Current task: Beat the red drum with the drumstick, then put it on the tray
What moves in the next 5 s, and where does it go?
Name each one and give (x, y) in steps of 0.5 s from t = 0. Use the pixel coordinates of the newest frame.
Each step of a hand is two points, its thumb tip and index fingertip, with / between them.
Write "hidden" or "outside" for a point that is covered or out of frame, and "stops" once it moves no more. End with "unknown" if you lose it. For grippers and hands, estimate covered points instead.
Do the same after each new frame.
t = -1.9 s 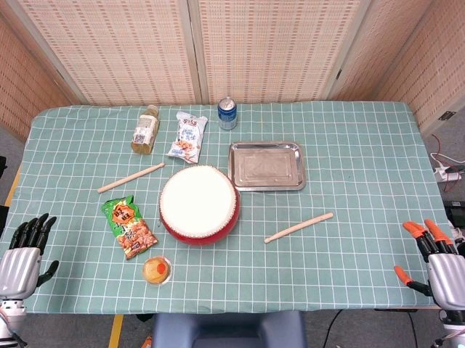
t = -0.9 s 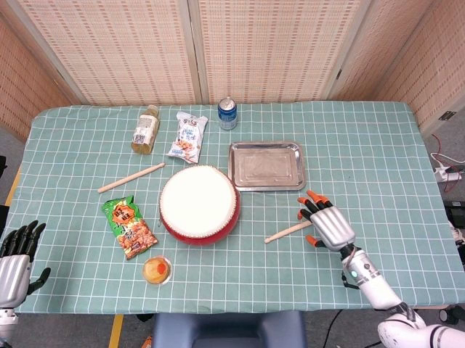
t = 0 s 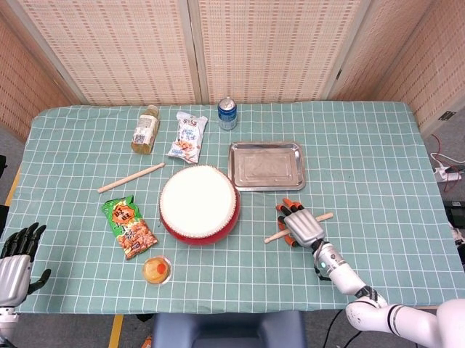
wooden drumstick: (299, 228) (296, 227) (292, 221) (294, 212) (296, 205) (300, 204) (297, 207) (294, 208) stops
left robot hand: (49, 270)/(45, 225) (47, 272)/(43, 227) (51, 270)/(49, 225) (52, 271)/(51, 226) (53, 273)/(52, 228) (56, 274)/(55, 229) (58, 274)/(58, 230) (59, 272)/(59, 229) stops
right robot hand: (286, 236)/(280, 225) (282, 233)/(280, 225) (281, 220)/(280, 212) (294, 208)/(289, 196) (295, 208)/(287, 200) (292, 212)/(286, 211) (287, 221)/(284, 222) (283, 224)/(280, 221) (281, 225)/(284, 222) (285, 221)/(288, 221) (284, 216)/(289, 219)

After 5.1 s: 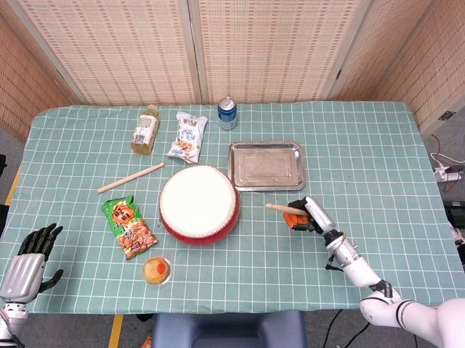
wooden drumstick: (293, 211) (273, 189) (243, 181) (243, 168) (248, 174) (243, 174) (239, 173) (243, 179) (244, 182) (241, 177) (242, 178)
right robot hand: (284, 215)/(289, 219) (270, 195)/(274, 195) (240, 184)/(246, 184) (242, 174)/(247, 175) (248, 178)/(253, 178) (242, 178)/(247, 179) (238, 178)/(243, 178) (243, 183)/(248, 183) (244, 186)/(249, 186) (240, 181)/(246, 181) (242, 182)/(247, 183)

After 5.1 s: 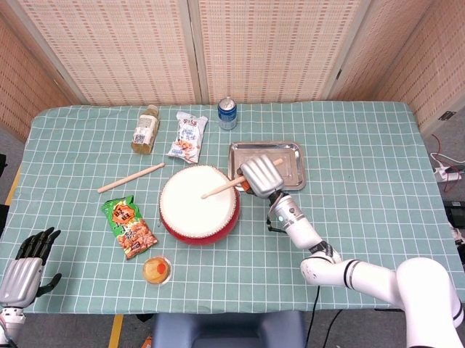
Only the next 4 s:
wooden drumstick: (242, 179) (245, 183) (260, 167) (284, 161) (273, 162) (267, 173) (268, 173) (270, 171) (266, 170)
left robot hand: (60, 274)/(60, 231) (60, 275)/(61, 231) (62, 273)/(62, 231) (61, 276)/(62, 231) (60, 276)/(60, 232) (60, 276)/(62, 231) (62, 271)/(64, 228) (65, 264)/(68, 221) (54, 257)/(51, 213)
right robot hand: (242, 183)/(247, 183) (246, 187)/(251, 187) (258, 172)/(263, 173) (281, 165)/(286, 167) (271, 167)/(275, 167) (268, 180)/(267, 152) (280, 167)/(275, 137) (345, 202)/(344, 170) (385, 249)/(399, 202)

